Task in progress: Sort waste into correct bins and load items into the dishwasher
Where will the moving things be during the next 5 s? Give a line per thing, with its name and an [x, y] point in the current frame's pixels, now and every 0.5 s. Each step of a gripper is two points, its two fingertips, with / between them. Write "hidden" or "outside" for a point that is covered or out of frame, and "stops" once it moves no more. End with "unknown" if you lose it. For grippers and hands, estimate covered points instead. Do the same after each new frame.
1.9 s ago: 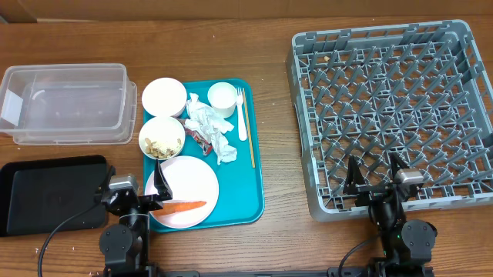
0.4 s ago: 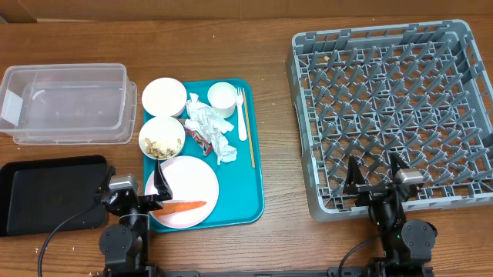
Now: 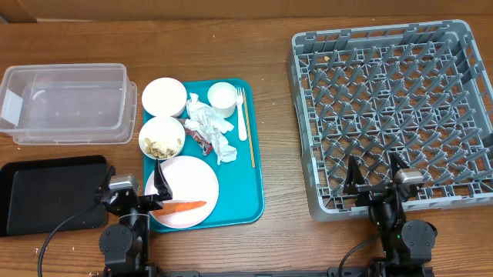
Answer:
robot's left gripper: [115, 167]/[156, 161] [115, 167]/[156, 161] [134, 151]/[175, 159] [134, 142]/[175, 148] [134, 141]/[170, 125] [148, 208]/[165, 165] [175, 228]/[186, 189] [169, 215]/[182, 179] [177, 220]/[190, 187] [174, 220]/[183, 195] [177, 211]/[179, 204]

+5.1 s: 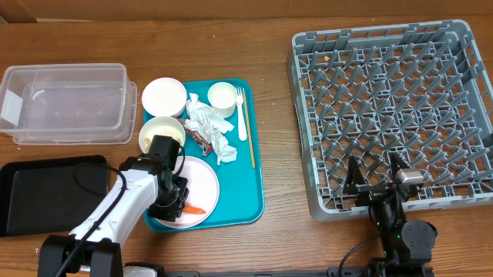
orange carrot: [180, 208] [160, 197] [83, 194] [57, 207] [67, 220] stops
robot's left gripper: [178, 212]/[180, 205] [160, 199]/[162, 192] [61, 199]/[58, 191] [56, 213]/[51, 195] [37, 191]/[33, 160] [149, 115]/[185, 97] [149, 143]/[180, 136] [158, 145]/[185, 141] [165, 137]/[189, 135] [176, 141]/[199, 143] [178, 144]/[192, 145]

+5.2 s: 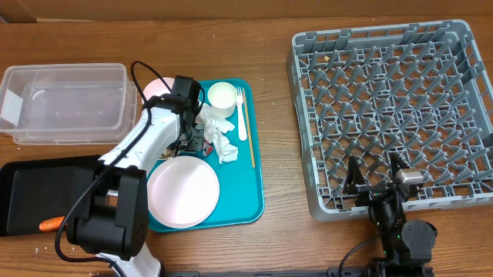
white bowl: [162, 138] [162, 138] [158, 126] [127, 124] [77, 149] [61, 168] [56, 169] [56, 168] [56, 166] [53, 164] [50, 164]
rice and food scraps: [163, 147] [163, 147] [158, 135] [126, 133] [75, 157] [63, 183] [64, 195] stops
robot's left gripper: [181, 144]/[189, 145] [184, 144]/[184, 144] [182, 126]/[182, 126] [170, 112]/[170, 112] [86, 128]/[86, 128] [61, 152]/[61, 152] [46, 155]/[46, 154] [42, 158]/[42, 158] [43, 156]/[43, 156] [37, 158]/[37, 158] [36, 155]/[36, 155]

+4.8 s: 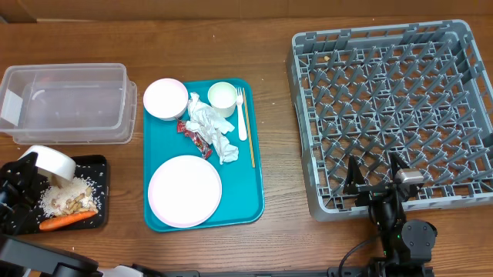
white bowl: [50, 163] [50, 164] [48, 165] [46, 157] [79, 128] [145, 115] [161, 138] stops
robot's left gripper: [35, 154]/[34, 154] [36, 157]/[36, 157] [35, 158]/[35, 158] [38, 154]/[38, 154] [85, 115]/[85, 115] [182, 122]/[182, 122] [182, 133]/[183, 133] [172, 140]/[189, 137] [185, 124]/[216, 118] [199, 141]/[228, 135] [205, 135]/[224, 132]

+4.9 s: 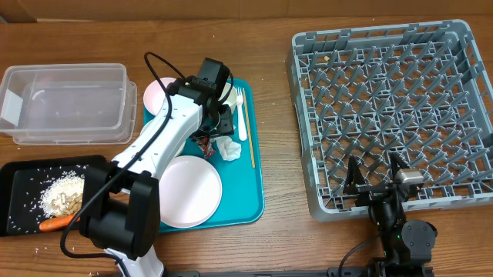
crumpled white napkin: [218, 138] [217, 139] [217, 139] [216, 133] [169, 105] [93, 105] [62, 121] stops
red wrapper: [197, 138] [196, 138] [196, 138] [196, 138] [196, 138] [196, 138] [196, 138] [196, 138] [196, 138] [197, 139] [188, 122]
robot's left gripper: [206, 133]/[226, 129] [199, 125]/[222, 121] [205, 126]/[221, 126] [210, 119]/[210, 119] [172, 89]/[173, 89] [38, 98]/[54, 77] [91, 104]/[120, 78] [180, 132]/[211, 120] [192, 146]/[216, 132] [203, 144]/[204, 143] [203, 123]/[203, 123]

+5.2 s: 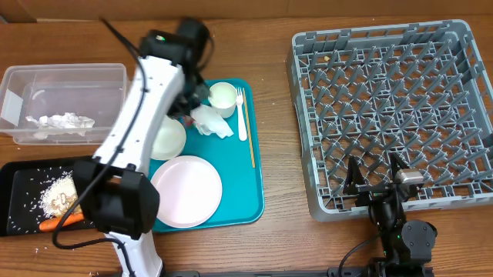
red wrapper: [182, 109] [74, 102] [64, 98] [62, 98] [62, 98] [62, 98] [62, 98] [62, 98] [62, 98] [62, 98] hidden
robot's left gripper: [186, 110]/[186, 110] [70, 99]/[79, 82] [139, 100]/[170, 76] [191, 116]/[219, 106] [197, 116]/[225, 117] [198, 126]/[225, 130] [204, 125]/[221, 128] [211, 132]/[211, 132] [206, 113]/[206, 113] [165, 87]/[165, 87] [64, 100]/[85, 83]

